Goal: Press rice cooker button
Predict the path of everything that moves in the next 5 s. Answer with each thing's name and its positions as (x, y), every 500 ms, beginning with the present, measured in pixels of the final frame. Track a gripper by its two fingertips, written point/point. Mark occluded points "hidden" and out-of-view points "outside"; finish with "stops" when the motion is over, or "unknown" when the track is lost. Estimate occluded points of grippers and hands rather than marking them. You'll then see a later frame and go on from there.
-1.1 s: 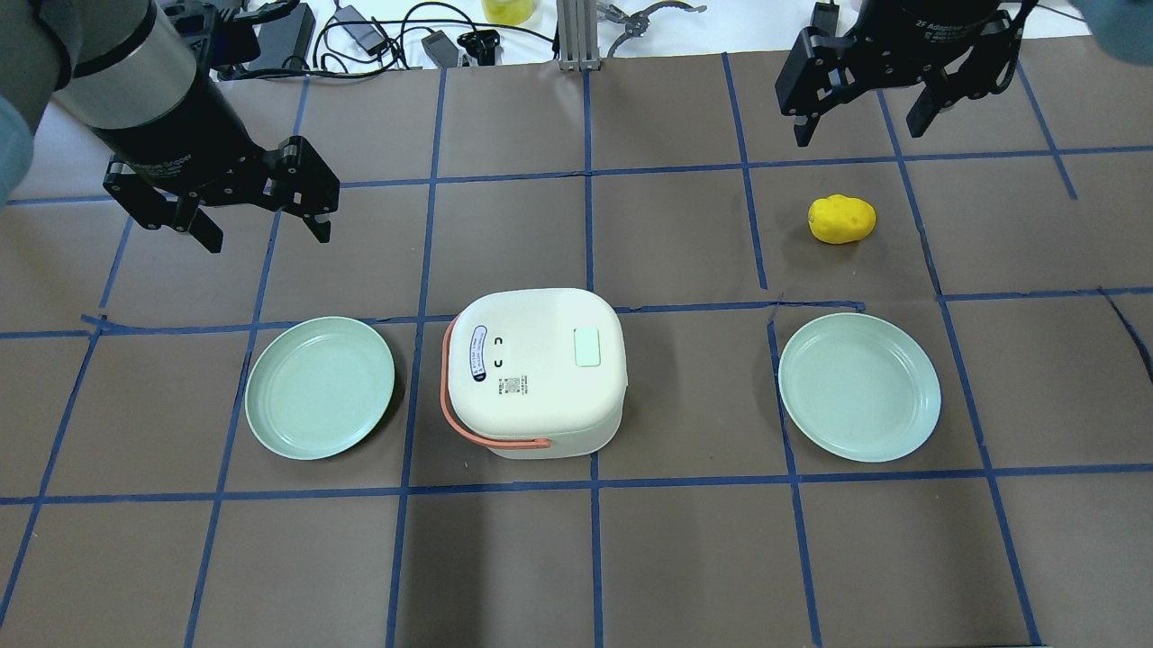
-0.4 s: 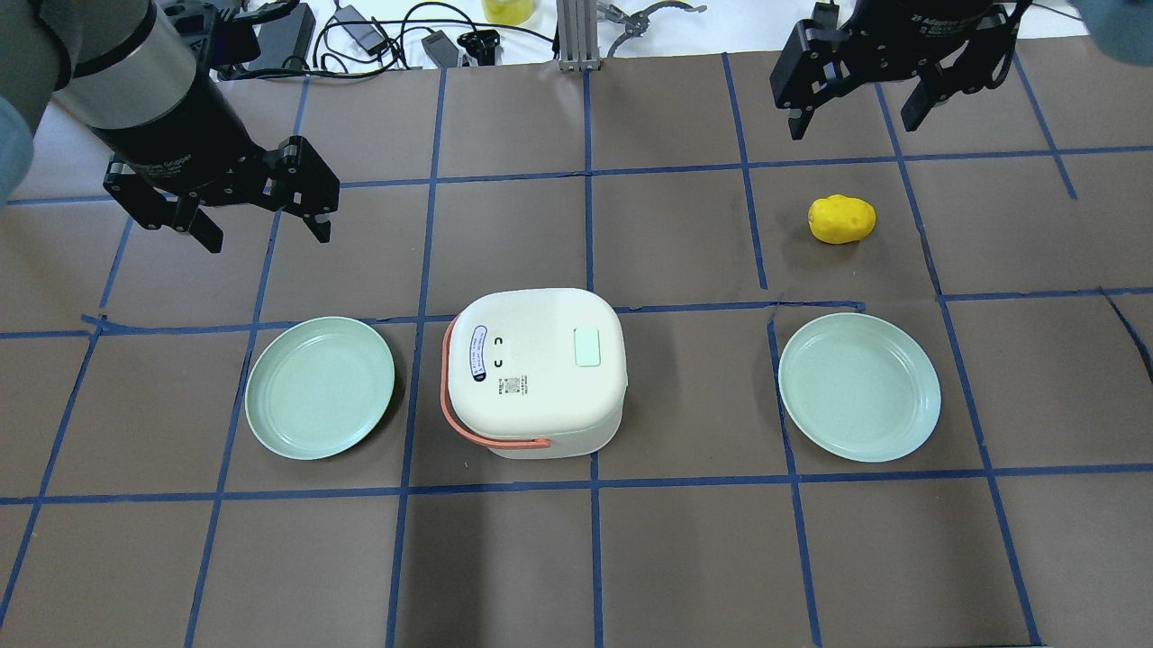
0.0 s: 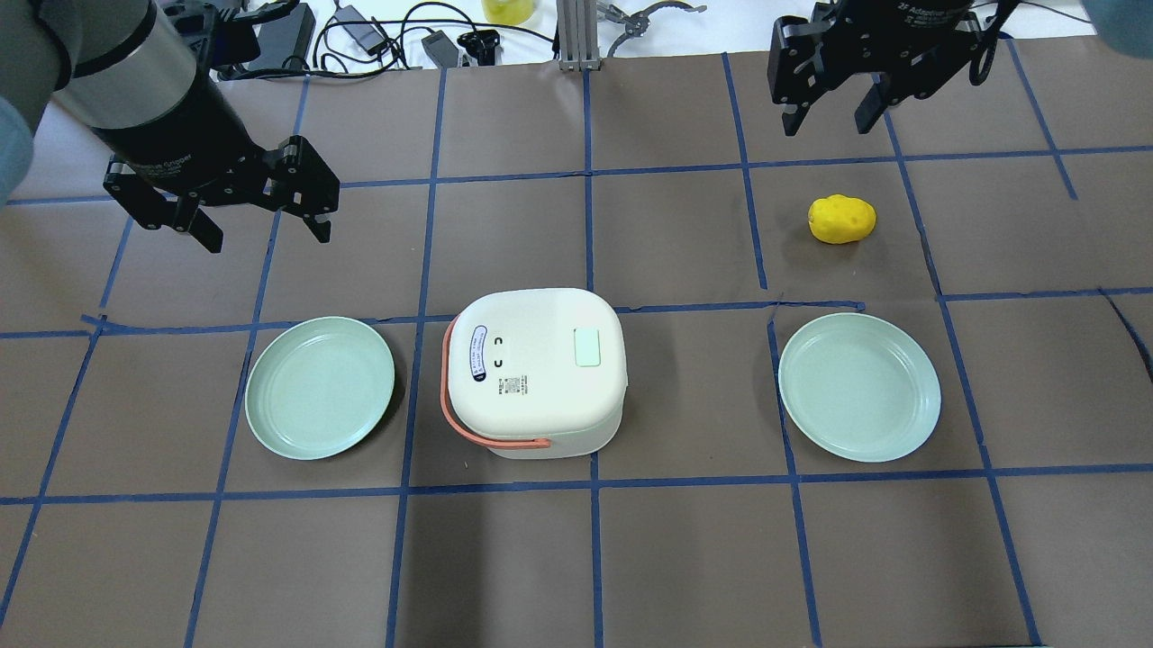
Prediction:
robot's right gripper: (784, 125)/(866, 122) (729, 180)/(731, 180) (616, 258)/(616, 258) (581, 317)/(581, 317) (583, 332)/(583, 332) (592, 345)/(592, 345) stops

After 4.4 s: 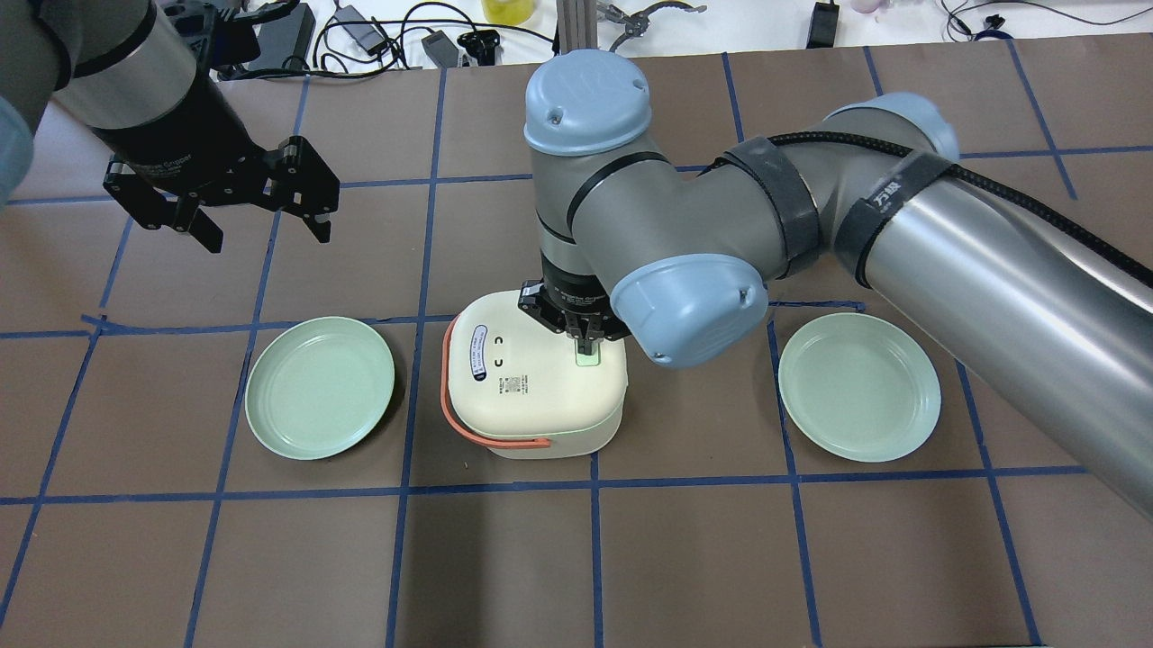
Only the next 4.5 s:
white rice cooker lid: (537, 362) (537, 362) (537, 362) (536, 361) (531, 357) (494, 345) (458, 333) (434, 326) stops
robot's right gripper: (590, 346)/(590, 346) (590, 345)/(590, 345) (590, 346)/(590, 346) (590, 346)/(591, 346) (573, 316)/(609, 322) (587, 259)/(674, 272) (675, 188)/(772, 193) (749, 138)/(850, 136) (799, 115)/(904, 110) (798, 108)/(903, 103)

